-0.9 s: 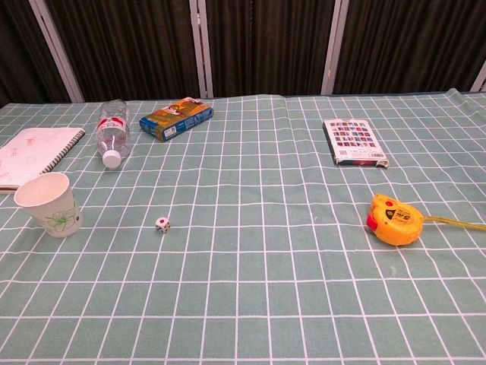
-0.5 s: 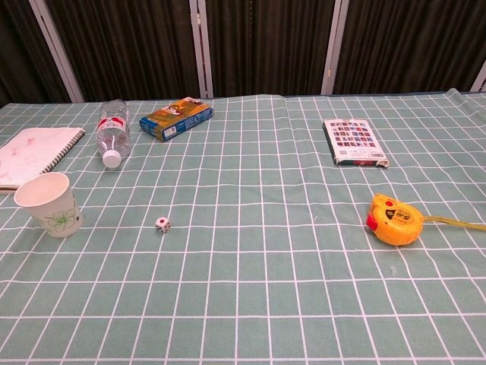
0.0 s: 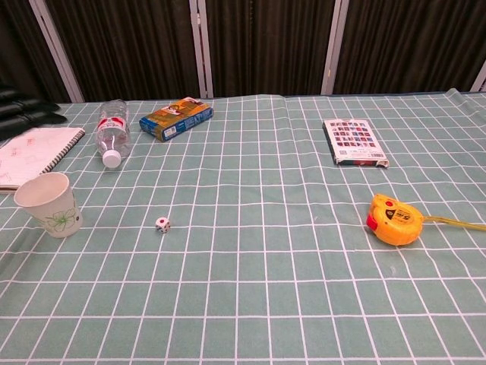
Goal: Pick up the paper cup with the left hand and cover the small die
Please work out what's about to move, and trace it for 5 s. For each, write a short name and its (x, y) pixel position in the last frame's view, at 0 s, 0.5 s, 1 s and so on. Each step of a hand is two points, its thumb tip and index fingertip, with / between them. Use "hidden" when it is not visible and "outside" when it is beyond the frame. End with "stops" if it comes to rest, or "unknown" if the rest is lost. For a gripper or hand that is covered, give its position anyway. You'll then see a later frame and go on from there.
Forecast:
white paper cup with flower print: (52, 205) (52, 205) (52, 205) (49, 196) (49, 188) (50, 198) (63, 187) (63, 188) (64, 190) (83, 171) (131, 172)
left five-fingered robot hand: (0, 156)/(67, 119) (36, 231)/(126, 186) (33, 224)/(93, 195) (37, 212)/(60, 183) (49, 203)/(58, 171) (34, 211)/(71, 134) (21, 213)/(90, 144) (39, 221)/(97, 167) (59, 218)/(88, 183) (89, 185)/(98, 149) (133, 170)/(132, 139)

